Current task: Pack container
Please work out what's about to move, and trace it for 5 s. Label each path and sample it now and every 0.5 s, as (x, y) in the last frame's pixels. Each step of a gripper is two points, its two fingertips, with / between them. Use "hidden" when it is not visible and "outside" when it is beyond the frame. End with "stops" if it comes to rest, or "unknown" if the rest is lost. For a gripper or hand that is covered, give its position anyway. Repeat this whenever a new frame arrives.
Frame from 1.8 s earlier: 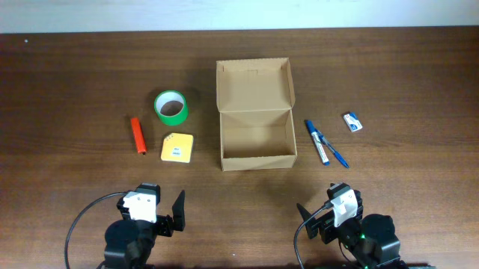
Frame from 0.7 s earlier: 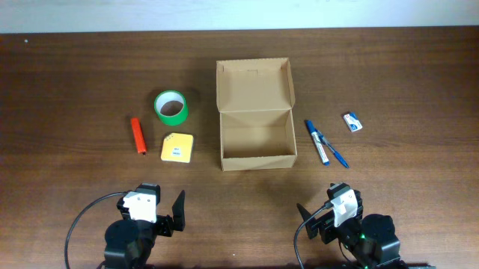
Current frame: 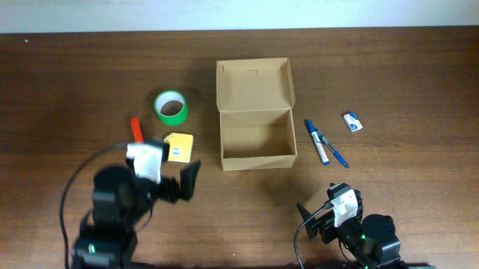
green tape roll: (171, 108) (171, 108) (171, 108) hidden hidden (244, 137) (243, 143) (250, 148) stops
robot's left gripper: (163, 156)/(199, 167) (150, 100)/(187, 106) (167, 108)/(195, 113) (182, 114)/(183, 114) (212, 86)/(213, 86) (258, 129)/(260, 129) (258, 137)/(259, 137) (250, 136)/(265, 137) (198, 113)/(225, 120) (166, 137)/(188, 144) (157, 146)/(190, 153)

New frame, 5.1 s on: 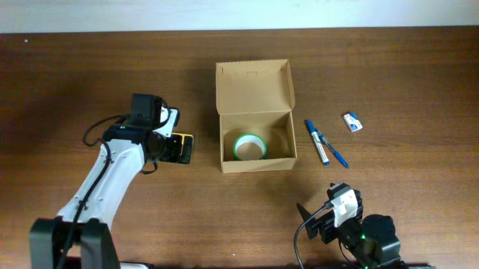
yellow sticky note pad: (177, 148) (177, 148) (176, 149) (175, 150) hidden hidden hidden hidden (276, 146) stops
robot's left gripper: (156, 149)/(190, 153) (166, 151)/(199, 153) (163, 151)/(195, 153) (165, 153)/(188, 155) (201, 107)/(228, 114) (261, 138)/(287, 139) (263, 146)/(288, 144) (262, 142)/(294, 141) (118, 136)/(165, 120) (114, 151)/(153, 136) (130, 151)/(162, 140)

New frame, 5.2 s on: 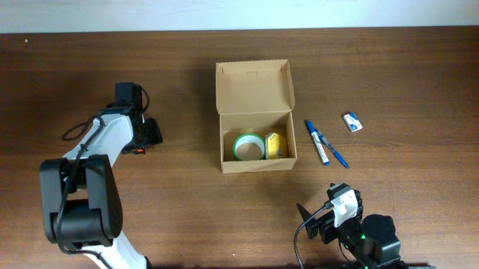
orange stapler: (138, 135) (139, 128) (140, 124) hidden hidden hidden hidden hidden (252, 126) stops
robot's left gripper: (135, 146)/(155, 139) (144, 143)/(149, 142) (154, 87)/(161, 87) (250, 111)/(253, 117) (255, 121)/(256, 127) (255, 116)/(256, 122) (256, 113)/(257, 120) (258, 120)/(258, 126) (258, 113)/(260, 131) (249, 112)/(256, 132) (230, 126)/(242, 148)

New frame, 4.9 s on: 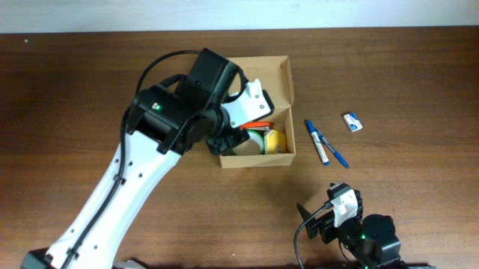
robot's left gripper: (232, 118)/(243, 139) (205, 159)/(218, 183) (179, 181)/(198, 211) (173, 176)/(200, 220) stops
robot's right gripper: (299, 205)/(330, 186) (299, 205)/(330, 186) (298, 201)/(325, 193) (296, 197)/(314, 198) (305, 188)/(336, 191) (312, 149)/(350, 155) (339, 140)/(368, 162) (336, 103)/(360, 128) (341, 102)/(363, 127) (340, 104)/(362, 128) (338, 106)/(360, 130)

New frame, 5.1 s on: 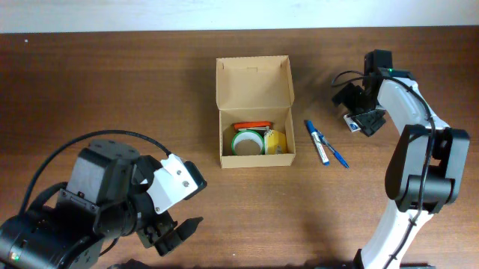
small blue and white staple box: (352, 122) (352, 122) (352, 122) (350, 120) (335, 113) (277, 100) (234, 126) hidden (239, 144) (246, 143) (250, 143)
robot's right gripper: (338, 106)/(360, 129) (344, 105)/(363, 130) (342, 108)/(360, 132) (346, 115)/(354, 127) (343, 105)/(353, 115) (261, 100)/(275, 102) (227, 127)/(242, 126) (236, 129)/(250, 128) (232, 142)/(246, 141) (241, 143)/(253, 143) (243, 137)/(256, 137)

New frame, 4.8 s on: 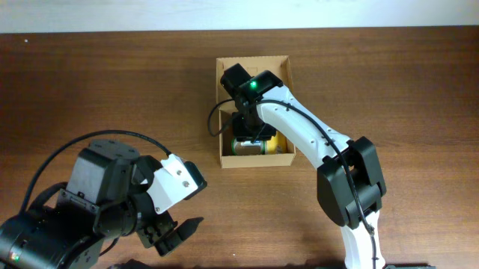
blue and white marker: hidden hidden (317, 142) (317, 142) (317, 142) (317, 142) (317, 142) (317, 142) (317, 142) (317, 146) (299, 115)
robot's right gripper: (244, 140)/(257, 139) (240, 138)/(261, 137) (247, 132)/(271, 132) (312, 132)/(339, 131) (338, 130)/(360, 130) (319, 148)/(335, 147) (313, 150)/(327, 149) (313, 148)/(323, 148) (315, 148)/(324, 147) (317, 149)/(318, 149) (319, 111)/(319, 111)

